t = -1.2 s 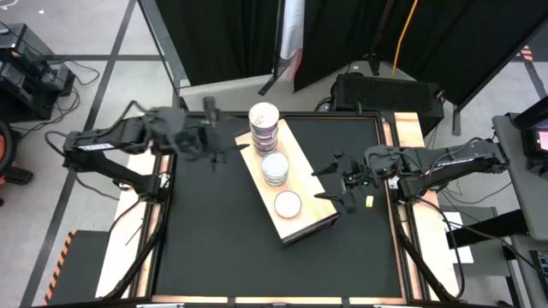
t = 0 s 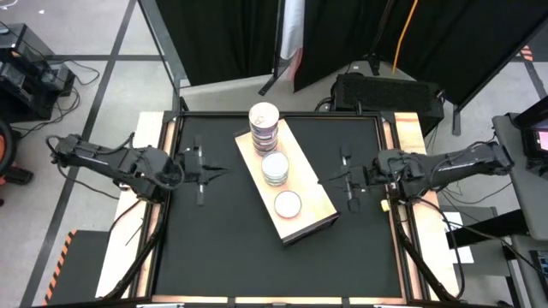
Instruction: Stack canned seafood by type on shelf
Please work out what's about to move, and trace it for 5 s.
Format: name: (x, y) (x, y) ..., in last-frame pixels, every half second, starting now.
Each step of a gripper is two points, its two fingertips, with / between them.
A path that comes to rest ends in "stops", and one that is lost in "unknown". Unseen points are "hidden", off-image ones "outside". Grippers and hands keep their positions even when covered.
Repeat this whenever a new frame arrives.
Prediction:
left gripper: (230, 170)/(230, 169) (227, 171)/(227, 170) (222, 171)/(222, 170) (217, 170)/(217, 168) (213, 169)/(213, 168) (212, 169)/(212, 167) (211, 169)/(211, 168) (211, 168)/(211, 167) (213, 170)/(213, 168) (216, 177)/(216, 175) (216, 181)/(216, 180)
right gripper: (318, 181)/(318, 183) (324, 182)/(325, 184) (329, 182)/(329, 184) (331, 182)/(331, 184) (334, 182)/(334, 184) (338, 183)/(338, 185) (342, 182)/(342, 183) stops

